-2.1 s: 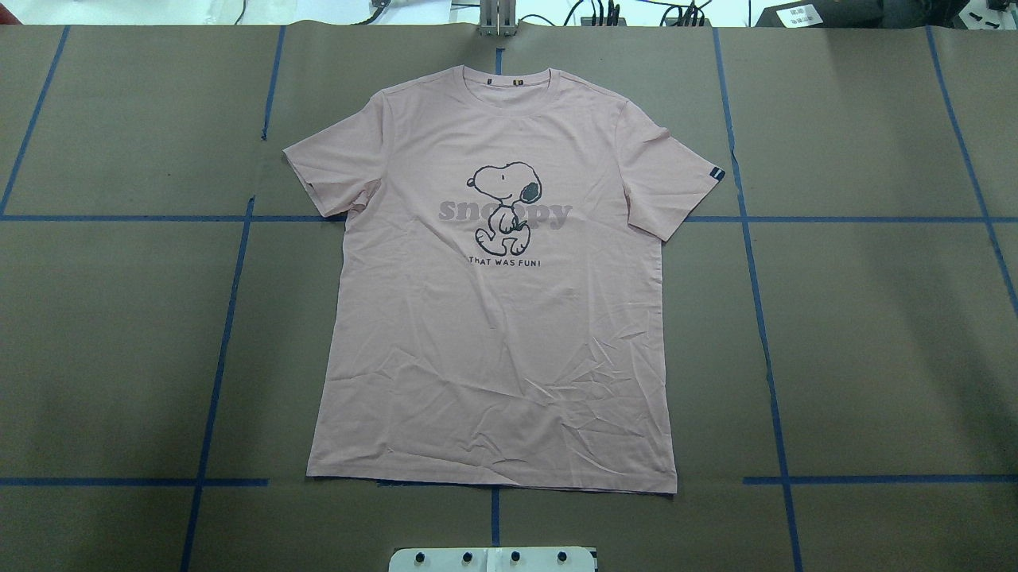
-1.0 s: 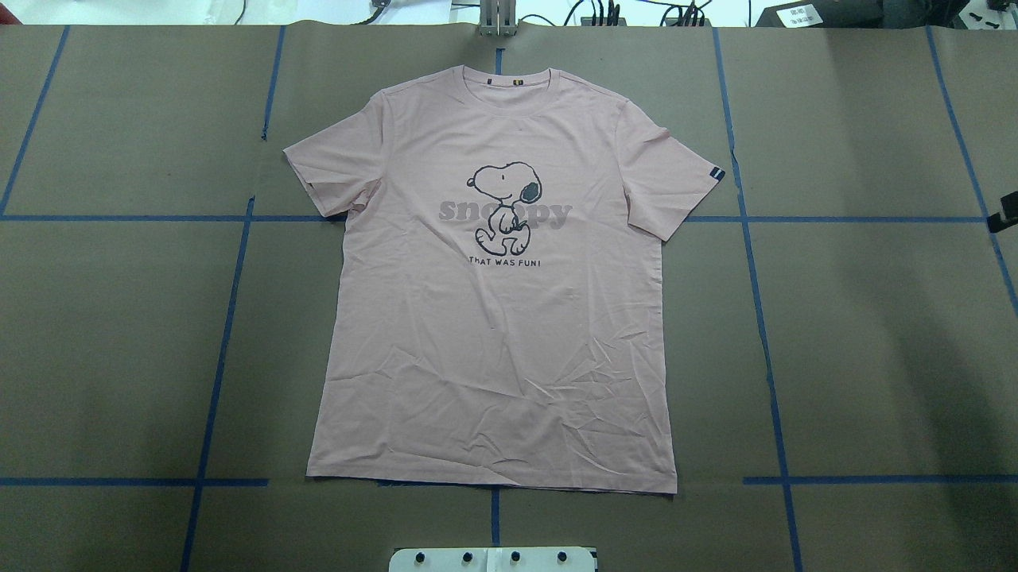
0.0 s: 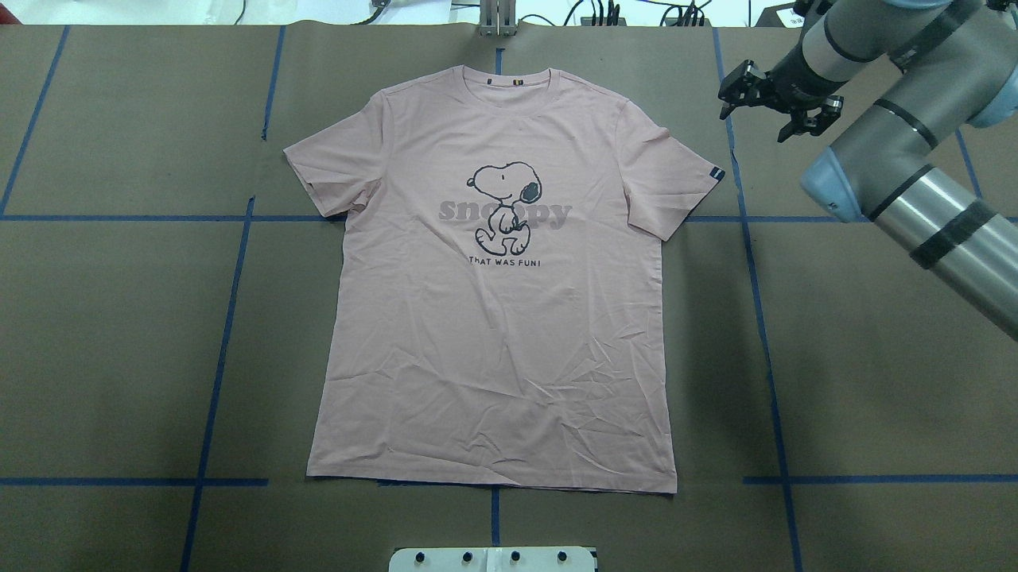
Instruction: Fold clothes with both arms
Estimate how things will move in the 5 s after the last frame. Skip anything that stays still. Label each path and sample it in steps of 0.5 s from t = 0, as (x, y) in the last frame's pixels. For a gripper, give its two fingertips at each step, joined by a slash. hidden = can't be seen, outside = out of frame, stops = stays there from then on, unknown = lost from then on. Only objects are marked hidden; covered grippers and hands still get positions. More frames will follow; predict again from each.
robot's right gripper: (723, 119)/(775, 139) (684, 118)/(727, 140) (674, 124)/(716, 144) (689, 142)/(727, 161) (695, 154)/(730, 170) (701, 164)/(726, 175) (710, 172)/(718, 175) (696, 165)/(698, 166) (643, 148)/(644, 149) (608, 145)/(615, 149) (591, 121)/(635, 144)

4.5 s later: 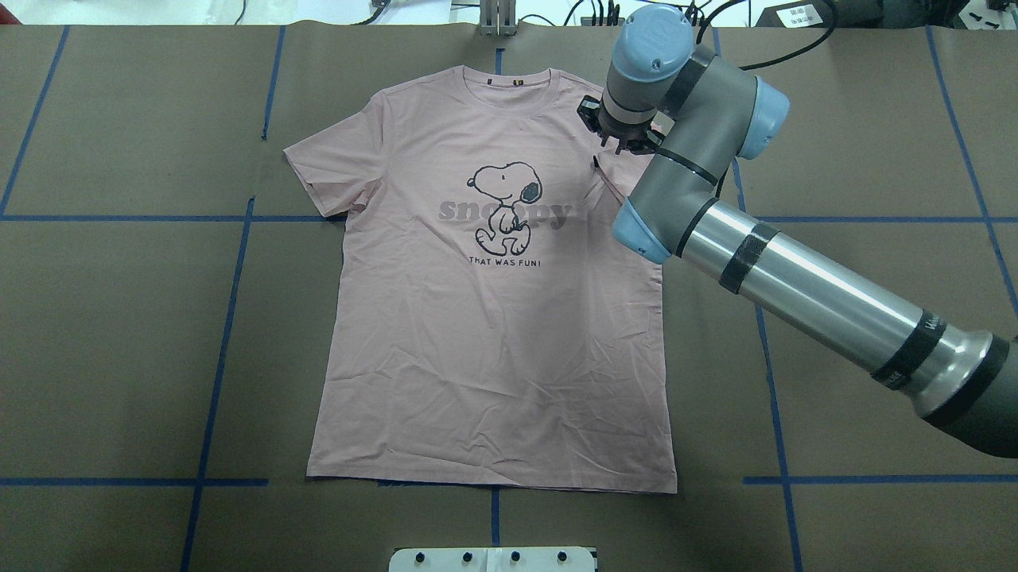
robot's left gripper: outside outside (134, 153)/(189, 154) (237, 154)/(285, 153) (268, 157)/(303, 157) (278, 150)/(306, 150) (286, 151)/(304, 152) (316, 136)/(316, 136) (385, 134)/(385, 134) (403, 124)/(408, 123) (387, 139)/(422, 133)
robot's right gripper: (606, 145)/(616, 150) (592, 119)/(637, 143) (678, 106)/(727, 138) (755, 108)/(804, 145) (766, 114)/(816, 151) (766, 115)/(816, 152) (763, 113)/(813, 151) (762, 112)/(812, 150) (763, 115)/(813, 152) (762, 117)/(812, 153) (731, 126)/(781, 163)

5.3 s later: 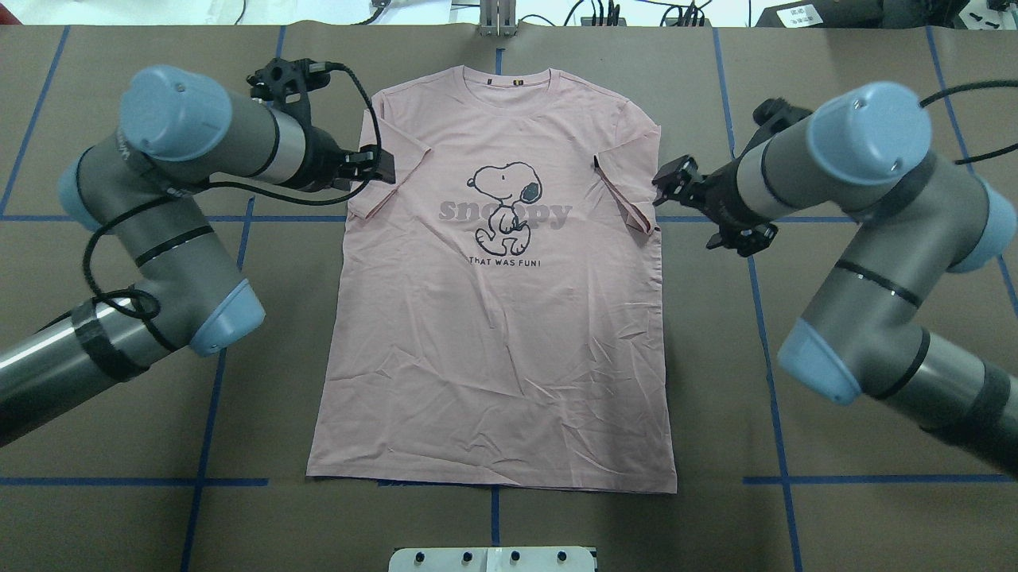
robot's left gripper: (352, 184)/(392, 178) (316, 225)/(356, 217) (316, 224)/(357, 216) (318, 225)/(359, 217) (318, 227)/(360, 219) (320, 235)/(362, 226) (323, 237)/(365, 229) (349, 286)/(391, 273) (333, 435)/(380, 419) (315, 484)/(361, 468) (313, 488)/(357, 474)
robot's right gripper: (658, 205)/(707, 244) (633, 369)/(683, 404) (633, 429)/(674, 461) (640, 442)/(679, 477) (644, 464)/(683, 498) (658, 482)/(683, 504) (671, 494)/(672, 494) stops

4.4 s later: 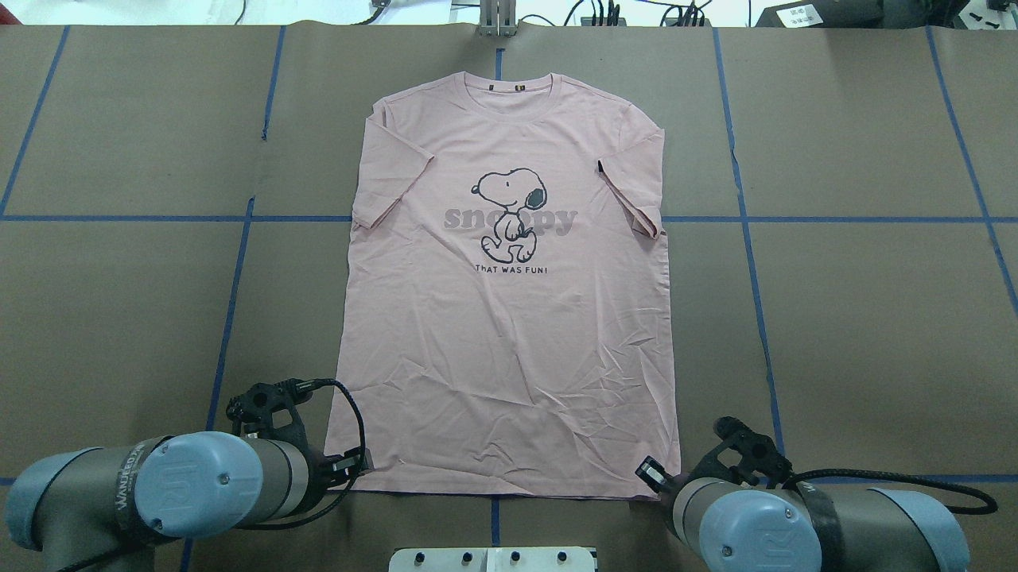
pink Snoopy T-shirt: (507, 292) (507, 292) (507, 292) (507, 292) (507, 295) (504, 309) (501, 309) (501, 268) (501, 228) (497, 214) (493, 205)
robot's left gripper: (316, 481)/(363, 465) (313, 488)/(358, 473) (319, 487)/(350, 477) (322, 486)/(347, 478) (335, 483)/(336, 483) (325, 513)/(326, 513) (326, 479)/(327, 479) (345, 319)/(346, 319) (351, 202)/(352, 202) (333, 142)/(334, 142) (338, 131)/(339, 131)
robot's right gripper: (664, 490)/(665, 491) (666, 489)/(667, 490) (666, 489)/(667, 490) (666, 489)/(667, 490) (668, 487)/(669, 488) (676, 495)/(677, 496) (686, 446)/(687, 447) (648, 314)/(649, 315) (666, 201)/(667, 201) (652, 152)/(653, 153) (642, 143)/(643, 144)

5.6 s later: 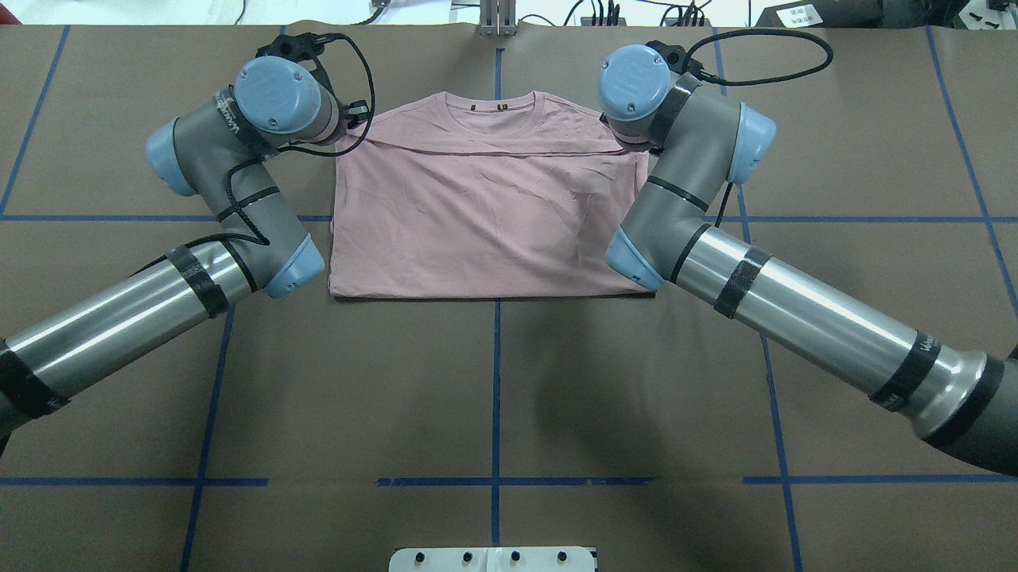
pink Snoopy T-shirt: (491, 202) (491, 202) (491, 202) (491, 202) (491, 202) (491, 202) (491, 202) (523, 242) (568, 332) (579, 357) (579, 357)
robot's left gripper: (341, 130)/(342, 130) (348, 131)/(363, 125) (360, 130)/(374, 123) (356, 133)/(370, 126) (354, 134)/(368, 127) (350, 136)/(364, 129) (349, 137)/(363, 129) (352, 135)/(366, 127) (372, 132)/(386, 124) (362, 186)/(377, 176) (360, 311)/(392, 293)
robot's right gripper: (639, 146)/(642, 147) (620, 138)/(643, 152) (632, 212)/(658, 234) (628, 264)/(657, 290) (634, 274)/(662, 297) (636, 278)/(657, 295) (643, 285)/(644, 285) (662, 329)/(664, 330) (678, 494)/(679, 495) (664, 511)/(704, 536) (689, 343)/(748, 394)

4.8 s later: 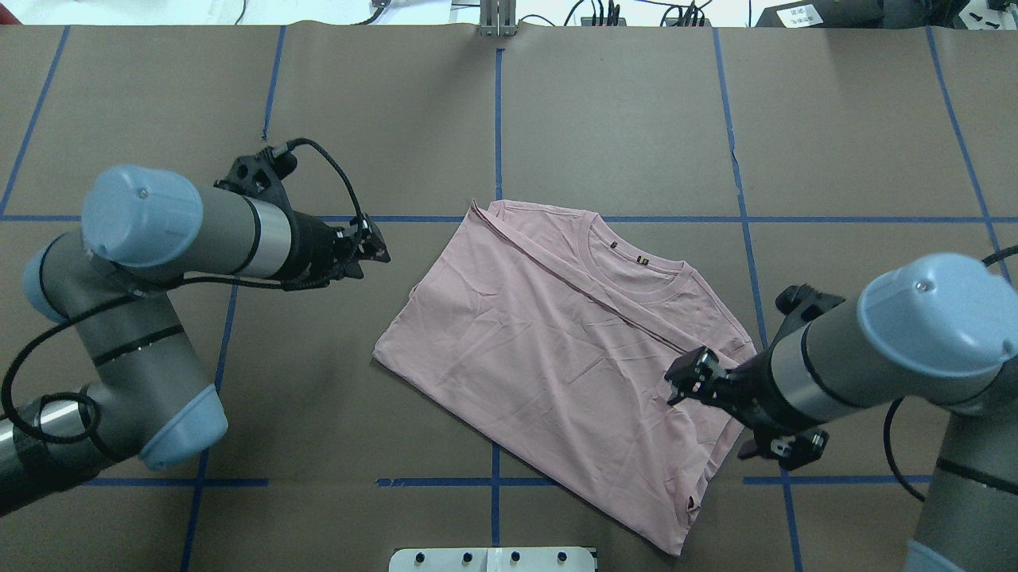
pink Snoopy T-shirt: (579, 357) (579, 357) (579, 357) (579, 357) (579, 357) (579, 357) (579, 357) (579, 357) (568, 353) (531, 334) (488, 297)
robot's left gripper: (364, 264)/(386, 251) (360, 354)/(395, 336) (367, 371)/(401, 355) (366, 359)/(399, 343) (365, 357)/(396, 342) (367, 355)/(392, 344) (368, 356)/(390, 345) (376, 351)/(380, 349) (366, 323)/(366, 323) (343, 248)/(343, 248) (358, 134)/(358, 134)
robot's right gripper: (672, 408)/(734, 455) (704, 288)/(758, 341) (707, 278)/(760, 331) (708, 278)/(761, 331) (706, 278)/(760, 331) (706, 278)/(759, 331) (705, 278)/(759, 331) (705, 278)/(759, 331) (704, 277)/(757, 330) (703, 272)/(755, 325) (679, 265)/(731, 318)

